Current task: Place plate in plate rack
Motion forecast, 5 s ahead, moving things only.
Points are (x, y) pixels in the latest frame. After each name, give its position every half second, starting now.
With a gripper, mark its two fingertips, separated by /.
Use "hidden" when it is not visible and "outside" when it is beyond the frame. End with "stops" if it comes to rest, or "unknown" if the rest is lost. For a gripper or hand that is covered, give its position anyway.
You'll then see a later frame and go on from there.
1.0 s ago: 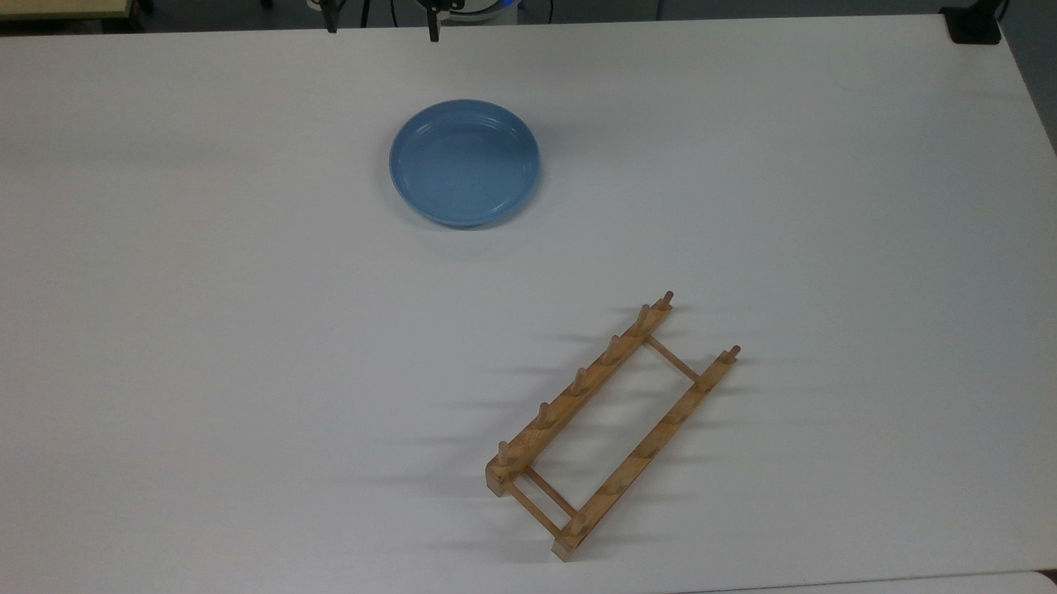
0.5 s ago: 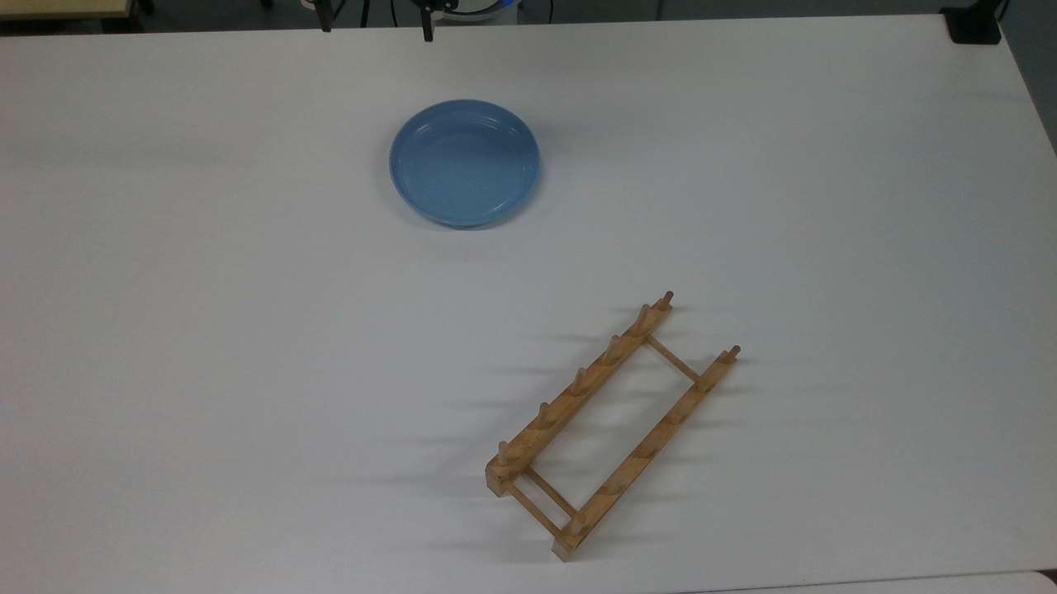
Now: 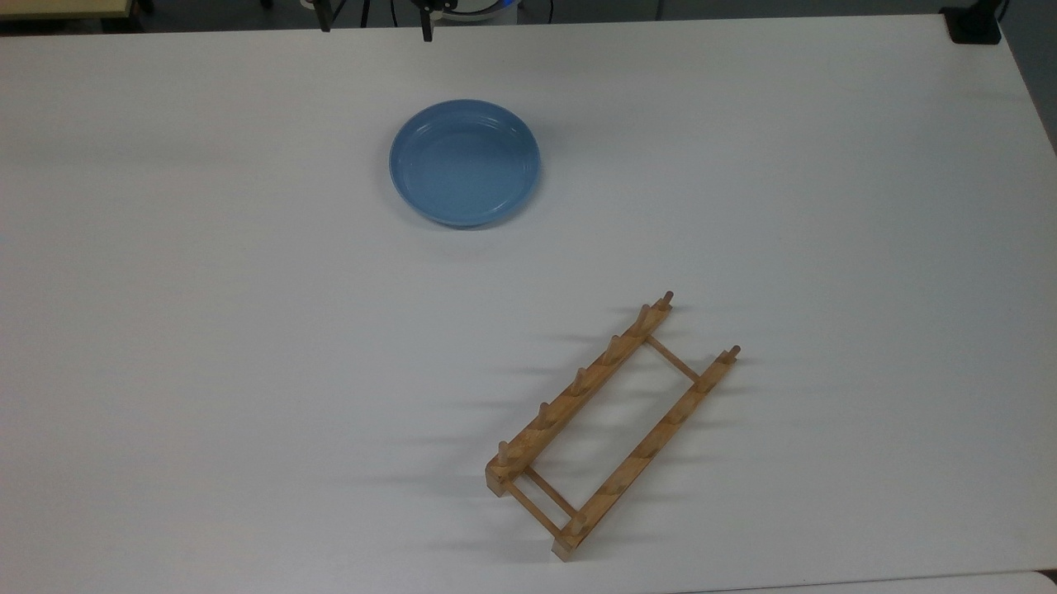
blue plate: (464, 163) (464, 163) (464, 163) (464, 163) (464, 164) (462, 165) (463, 180) (454, 190) (506, 247) (540, 319) (563, 371)
gripper: (334, 27)/(426, 37) (336, 31)/(428, 40) (332, 105)/(416, 96) (342, 193)/(405, 180) (383, 204)/(403, 198) (385, 204)/(401, 199) (385, 206)/(390, 205) (360, 188)/(365, 187) (379, 195)/(385, 195) (442, 252)/(447, 254) (466, 294)/(471, 297)

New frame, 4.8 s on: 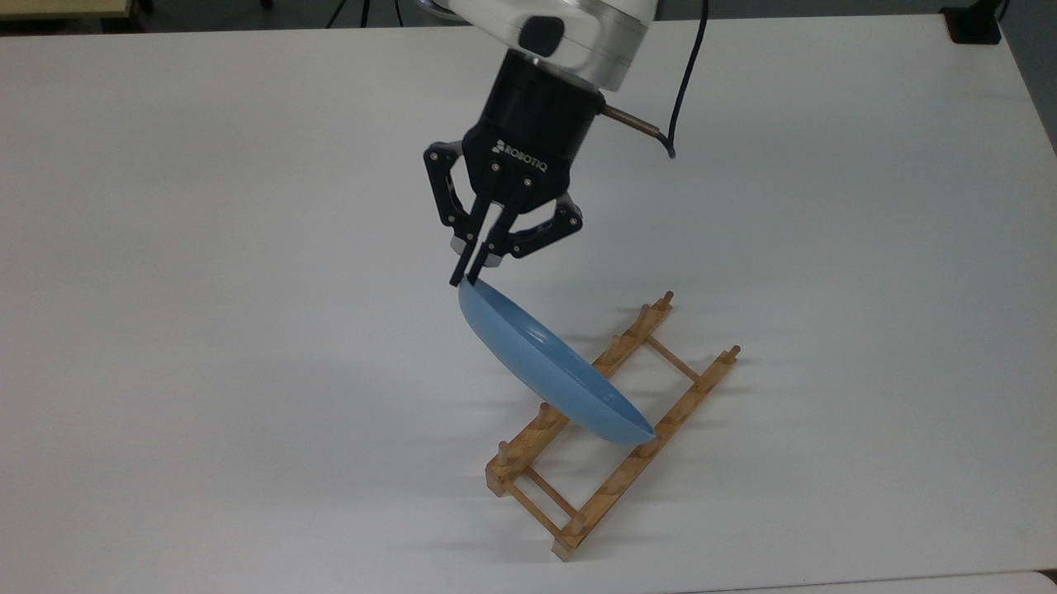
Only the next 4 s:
blue plate: (557, 360) (573, 390) (588, 407) (599, 417) stops
gripper: (453, 281)/(458, 283) (475, 318)/(480, 321) (510, 349)/(516, 351) (493, 341)/(549, 369) (497, 295)/(591, 341) (448, 225)/(541, 265) (369, 117)/(459, 131) (332, 17)/(422, 23) (327, 16)/(417, 23)

